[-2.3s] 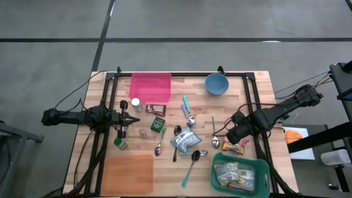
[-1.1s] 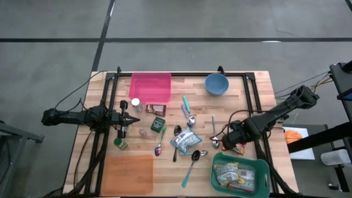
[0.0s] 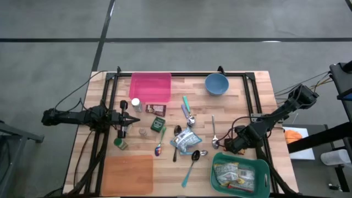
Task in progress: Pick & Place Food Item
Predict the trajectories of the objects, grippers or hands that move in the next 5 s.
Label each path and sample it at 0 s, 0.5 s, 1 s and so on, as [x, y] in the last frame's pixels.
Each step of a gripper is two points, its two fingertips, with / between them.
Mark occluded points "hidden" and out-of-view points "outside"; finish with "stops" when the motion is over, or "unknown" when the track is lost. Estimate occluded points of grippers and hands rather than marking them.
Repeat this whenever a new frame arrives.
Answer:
red and yellow snack bag: [235, 145] [235, 145] [235, 145] [235, 145] [235, 143] [233, 139] [230, 135] [227, 134] [228, 140] [232, 153] [234, 171]
robot's right gripper: [235, 149]/[245, 148] [235, 149]/[244, 148] [238, 149]/[241, 148] [239, 148]/[240, 148] [239, 146]/[240, 146] [239, 141]/[240, 141] [237, 136]/[238, 135] [235, 133]/[236, 133] [236, 139]/[237, 138] [242, 155]/[242, 154] [244, 170]/[245, 169]

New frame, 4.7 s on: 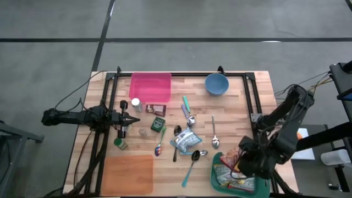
red and yellow snack bag: [233, 159] [234, 173] stops
robot's right gripper: [242, 159]/[243, 158] [244, 174]/[244, 173] [244, 175]/[244, 174] [242, 176]/[247, 171] [241, 179]/[249, 169] [241, 171]/[249, 160] [234, 155]/[240, 142] [219, 144]/[221, 130] [204, 143]/[203, 130] [200, 147]/[200, 135] [199, 150]/[199, 138]

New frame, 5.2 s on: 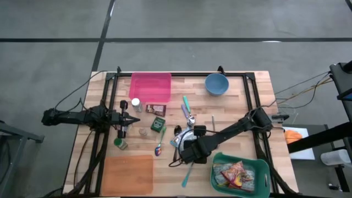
robot's right gripper: [198, 148]/[198, 136] [197, 147]/[198, 134] [197, 145]/[197, 133] [197, 145]/[197, 133] [197, 143]/[197, 135] [197, 140]/[197, 138] [197, 139]/[197, 139] [197, 139]/[197, 139] [196, 136]/[196, 136] [195, 133]/[195, 133] [197, 130]/[197, 130]

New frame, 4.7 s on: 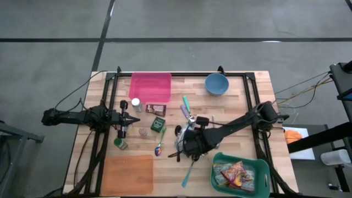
light blue snack bag: [188, 135] [190, 135] [191, 135] [194, 134] [197, 132] [200, 131] [200, 132] [203, 133] [211, 137] [222, 152] [227, 163]
black spoon: [178, 141] [180, 141] [181, 141] [184, 141] [186, 140] stops
robot's right gripper: [195, 131]/[195, 131] [197, 129]/[197, 129] [199, 126]/[199, 126] [201, 126]/[201, 125] [203, 123]/[203, 123] [202, 121]/[202, 121] [201, 123]/[201, 123] [205, 125]/[205, 125] [213, 131]/[214, 131] [228, 147]/[228, 147] [233, 159]/[233, 159]

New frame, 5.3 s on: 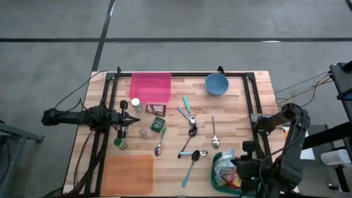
robot's right gripper: [232, 160]/[232, 160] [231, 157]/[231, 157] [229, 158]/[229, 158] [228, 159]/[229, 157] [227, 161]/[227, 151] [215, 158]/[215, 149] [204, 148]/[204, 139] [204, 130]/[206, 123] [204, 117]/[206, 110] [198, 115]/[200, 108] [195, 117]/[195, 110]

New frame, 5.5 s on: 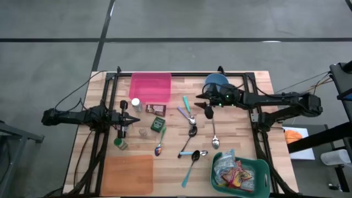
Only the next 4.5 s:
robot's left gripper: [140, 120]/[140, 120] [140, 120]/[140, 120] [140, 120]/[140, 120] [140, 120]/[140, 120] [140, 120]/[140, 120] [140, 120]/[140, 120] [140, 120]/[140, 120] [137, 113]/[137, 113] [130, 113]/[130, 113] [125, 121]/[125, 121]
robot's right gripper: [194, 104]/[196, 97] [197, 100]/[198, 93] stops

